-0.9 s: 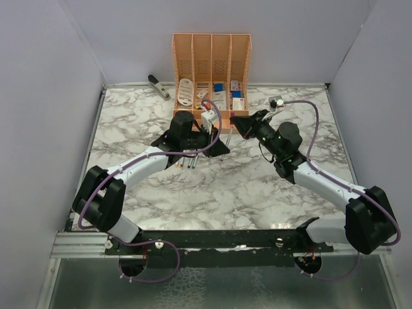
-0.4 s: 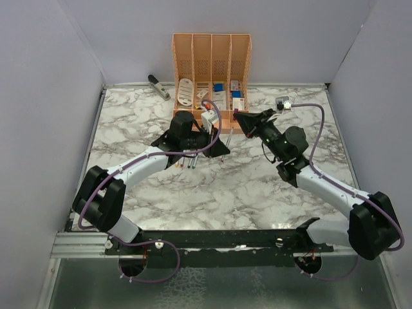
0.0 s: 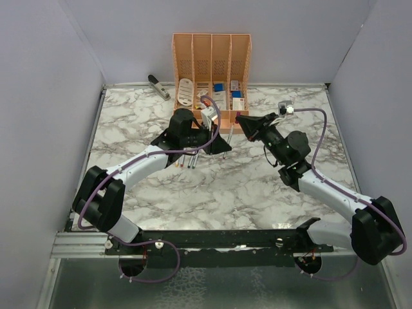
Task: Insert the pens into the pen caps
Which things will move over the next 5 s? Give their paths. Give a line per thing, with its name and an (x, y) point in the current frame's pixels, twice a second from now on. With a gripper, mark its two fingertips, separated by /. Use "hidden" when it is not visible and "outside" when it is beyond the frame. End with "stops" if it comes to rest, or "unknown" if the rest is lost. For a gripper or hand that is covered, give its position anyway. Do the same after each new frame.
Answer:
white pen with magenta tip: (229, 141) (229, 141) (230, 140) (230, 140) (231, 140) (230, 139) (226, 137) (222, 136) (218, 134) (210, 150) (206, 155)
magenta pen cap: (238, 116) (238, 115) (237, 116) (237, 117) (237, 118) (234, 120) (229, 119) (224, 118) (219, 117) (213, 134) hidden
robot's left gripper: (231, 147)/(232, 148) (231, 146)/(232, 147) (232, 146)/(233, 147) (233, 147)/(234, 148) (233, 145)/(234, 146) (234, 144)/(235, 145) (231, 137)/(232, 138) (224, 136)/(225, 137) (220, 137)/(222, 137) (210, 155)/(212, 156) (206, 155)/(208, 156)
robot's right gripper: (238, 116)/(239, 116) (239, 114)/(239, 114) (238, 115)/(239, 115) (237, 116)/(238, 115) (237, 117)/(238, 117) (236, 121)/(237, 121) (230, 119)/(231, 118) (223, 119)/(223, 119) (217, 121)/(222, 120) (229, 111)/(239, 110) (235, 112)/(246, 112)

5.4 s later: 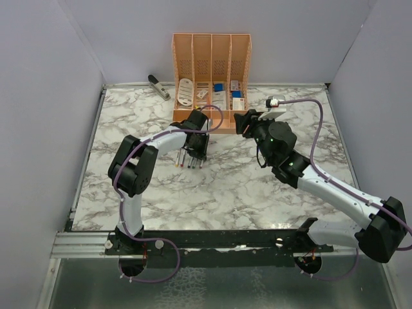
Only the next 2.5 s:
robot's left gripper: (203, 159)/(206, 159) (202, 158)/(207, 159) (205, 142)/(210, 143) (158, 135)/(178, 133) (123, 133)/(144, 129) (115, 140)/(136, 134)
robot's right gripper: (236, 114)/(247, 113) (237, 114)/(248, 114) (239, 117)/(252, 117) (272, 118)/(288, 124) (309, 122)/(324, 134) (311, 126)/(325, 138)

